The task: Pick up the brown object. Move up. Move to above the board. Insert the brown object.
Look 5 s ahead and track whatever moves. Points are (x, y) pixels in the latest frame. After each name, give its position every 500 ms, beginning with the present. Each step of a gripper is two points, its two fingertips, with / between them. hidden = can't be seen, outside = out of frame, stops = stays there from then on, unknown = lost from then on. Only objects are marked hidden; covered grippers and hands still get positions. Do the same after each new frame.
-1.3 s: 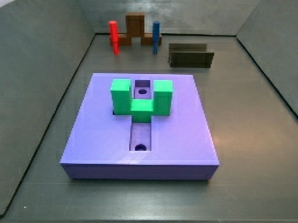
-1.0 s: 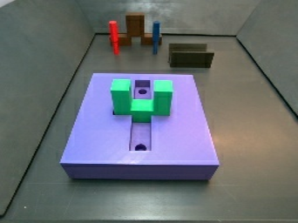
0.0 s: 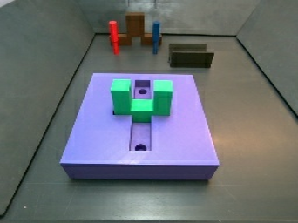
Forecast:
brown T-shaped block: (136, 31) (136, 31) (136, 31) (135, 30) (134, 30) (132, 29) (130, 28) hidden hidden hidden hidden
gripper: (154, 6)/(127, 5) (148, 9)/(122, 8) (147, 18)/(122, 17) (146, 24)/(122, 23) (139, 23)/(128, 22) (138, 22)/(127, 21) (135, 21)/(124, 20) (134, 7)/(122, 6) outside outside outside

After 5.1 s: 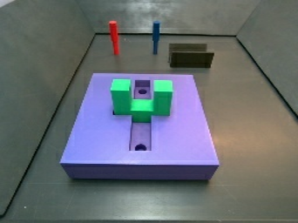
brown T-shaped block: hidden hidden (186, 0) (165, 12) (143, 24) (145, 39) (140, 55) (140, 70) (141, 85) (140, 99) (140, 102)
gripper: outside outside outside outside outside (145, 7)/outside (140, 28)/(139, 17) (140, 50)/(142, 38) (142, 70)/(145, 57) (142, 85)/(146, 72) (142, 86)/(145, 73)

